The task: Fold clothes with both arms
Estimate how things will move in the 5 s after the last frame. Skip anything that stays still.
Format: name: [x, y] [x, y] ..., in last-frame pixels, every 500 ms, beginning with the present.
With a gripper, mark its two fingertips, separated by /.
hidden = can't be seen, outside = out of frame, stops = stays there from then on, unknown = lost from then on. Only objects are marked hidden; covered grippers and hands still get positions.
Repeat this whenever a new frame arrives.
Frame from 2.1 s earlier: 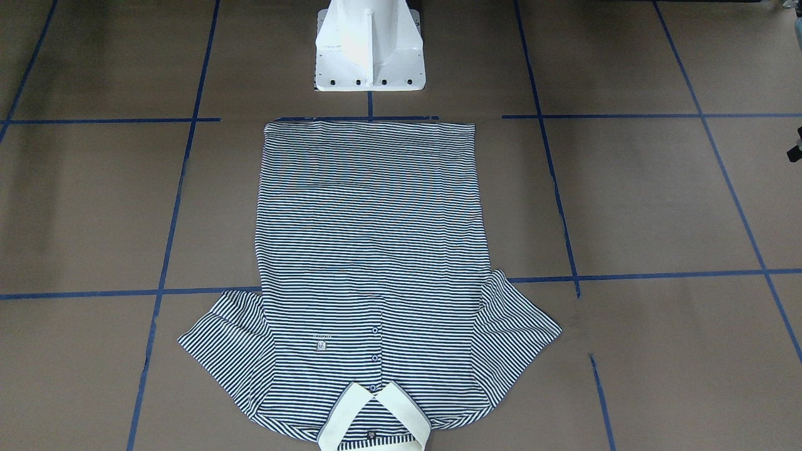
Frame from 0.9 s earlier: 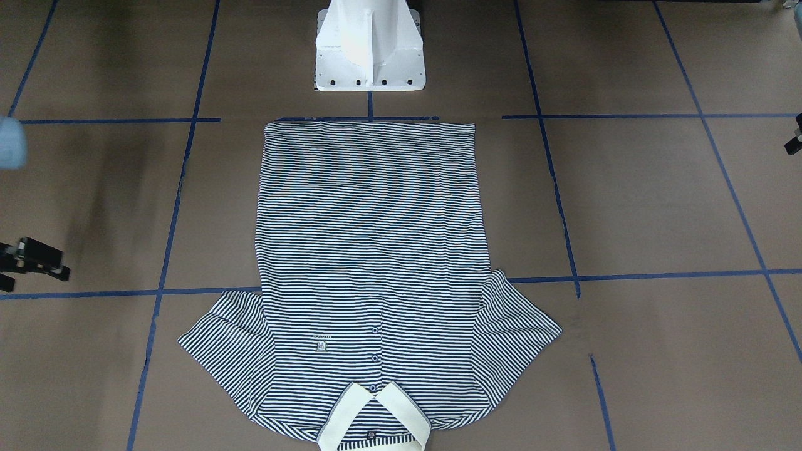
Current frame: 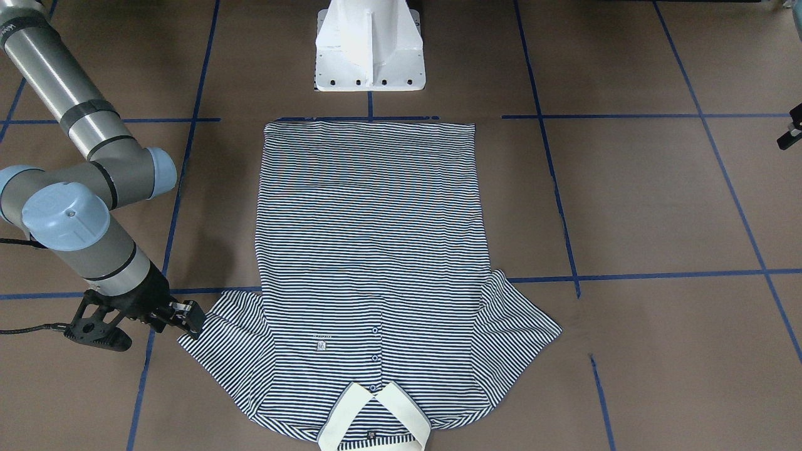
robot's right gripper: [198, 335]/[164, 329] [198, 343]/[171, 337] [196, 346]/[179, 343] [203, 342]/[203, 342] [257, 336]/[257, 336] [206, 358]/[188, 353] [186, 360]/[158, 351] [192, 357]/[165, 348] [197, 349]/[172, 342] [192, 344]/[179, 340] [207, 332]/[207, 332]

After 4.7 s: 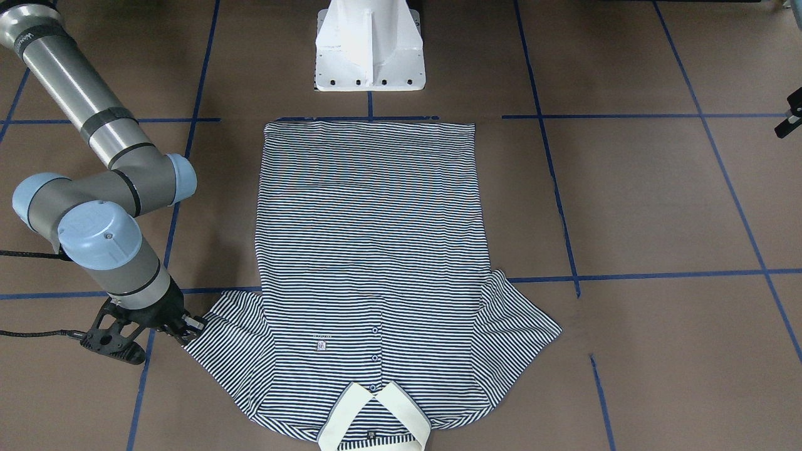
robot's left gripper: outside/[778, 137] outside/[778, 136] outside/[778, 135] outside/[776, 137] outside/[758, 174] [700, 261]/[655, 260] [618, 327]/[578, 331] [579, 336]/[545, 340] [567, 331]/[538, 334] [549, 333]/[548, 333] [513, 340]/[512, 340]
robot's right gripper: [188, 340]/[188, 340] [226, 327]/[226, 327] [314, 326]/[314, 326] [339, 346]/[337, 346] [348, 349]/[317, 340] [299, 297]/[253, 291] [216, 249]/[171, 248] [197, 240]/[153, 241] stops

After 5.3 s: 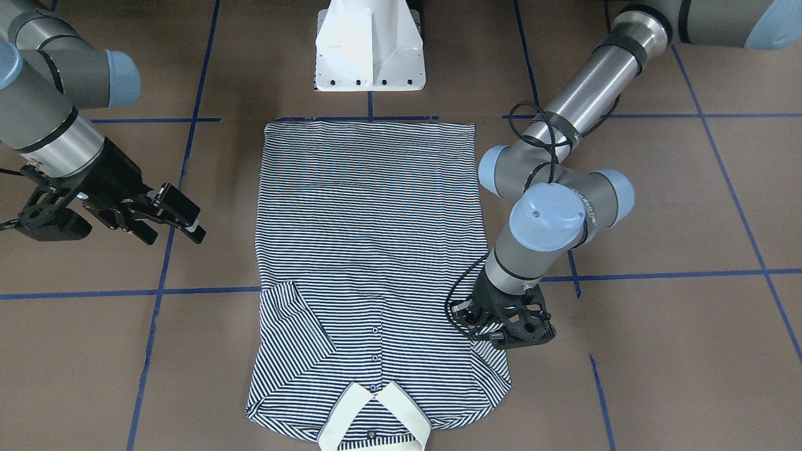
robot's left gripper: [475, 333]/[474, 333] [446, 330]/[445, 331] [444, 329]/[433, 331] [463, 272]/[434, 271] [470, 246]/[440, 242] [470, 245]/[440, 240] [471, 245]/[440, 241] [472, 245]/[441, 241] [471, 207]/[442, 203] [473, 145]/[445, 145] [475, 127]/[449, 132]
robot's right gripper: [201, 239]/[157, 241] [203, 240]/[158, 242] [213, 236]/[171, 236] [281, 183]/[245, 175] [302, 135]/[273, 122] [286, 129]/[262, 116] [277, 132]/[258, 120] [266, 133]/[266, 133] [267, 129]/[267, 128] [270, 124]/[269, 123] [270, 123]/[270, 123]

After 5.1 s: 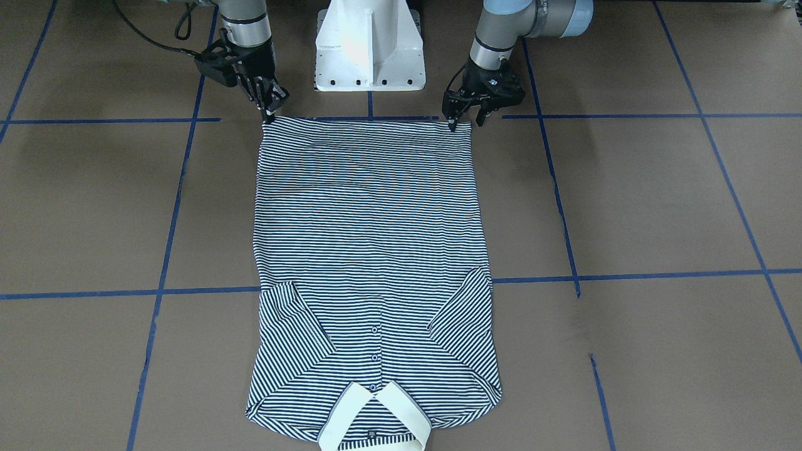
striped polo shirt: [372, 284] [372, 284] [372, 283] [373, 281] [373, 280] [374, 286] [375, 300] stops
robot's left gripper: [476, 126]/[451, 131] [470, 128]/[459, 130] [461, 116]/[460, 116] [455, 72]/[455, 72] [446, 114]/[446, 114] [482, 227]/[481, 227] [510, 303]/[509, 303] [514, 330]/[513, 330] [515, 332]/[512, 332] [517, 327]/[494, 331] [517, 322]/[493, 325]
robot's right gripper: [270, 123]/[270, 122] [271, 122]/[271, 122] [273, 117]/[273, 117] [265, 80]/[264, 80] [264, 118]/[263, 118] [256, 230]/[256, 230] [253, 328]/[253, 328] [252, 357]/[251, 357] [257, 365]/[250, 359] [268, 343]/[244, 325] [267, 253]/[244, 237]

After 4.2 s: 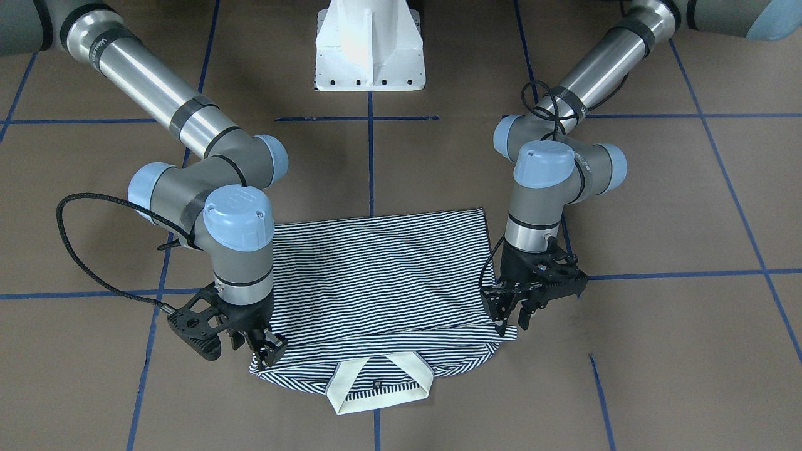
striped polo shirt: [376, 303] [376, 303] [376, 303] [376, 303] [376, 303] [371, 293] [342, 228] [315, 167] stops
robot's left gripper: [518, 330]/[503, 334] [516, 323]/[492, 327] [518, 321]/[494, 325] [519, 321]/[494, 325] [521, 320]/[496, 324] [526, 319]/[502, 323] [522, 318]/[497, 321] [487, 275]/[460, 273] [453, 193]/[428, 189] [453, 173]/[428, 172] [449, 168]/[426, 168]
robot's right gripper: [264, 366]/[241, 348] [269, 294]/[244, 277] [269, 240]/[246, 224] [271, 236]/[249, 220] [267, 238]/[253, 228] [261, 230]/[260, 230] [263, 129]/[262, 129] [279, 48]/[268, 43] [270, 89]/[243, 70] [243, 134]/[219, 111] [235, 143]/[212, 119]

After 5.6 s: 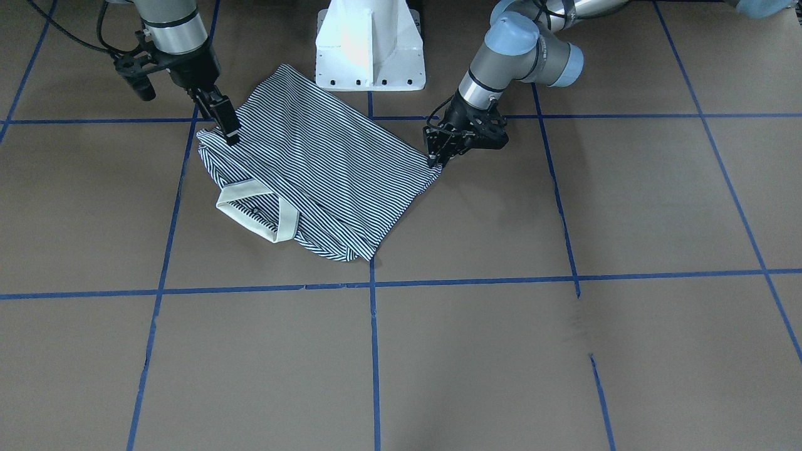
striped polo shirt: [315, 167] [339, 196] [363, 226] [388, 256] [397, 270] [401, 277] stops
robot's left gripper: [443, 166]/[425, 166] [435, 167]/[435, 167] [453, 213]/[453, 213] [476, 340]/[475, 340] [517, 388]/[497, 389] [571, 333]/[542, 332] [579, 316]/[550, 316] [574, 314]/[546, 315] stops
robot's right gripper: [234, 144]/[211, 120] [233, 146]/[210, 122] [230, 147]/[207, 123] [225, 151]/[203, 127] [246, 175]/[219, 152] [341, 177]/[305, 162] [383, 171]/[347, 160] [377, 177]/[350, 163] [368, 186]/[343, 170] [360, 187]/[346, 177] [356, 183]/[349, 179]

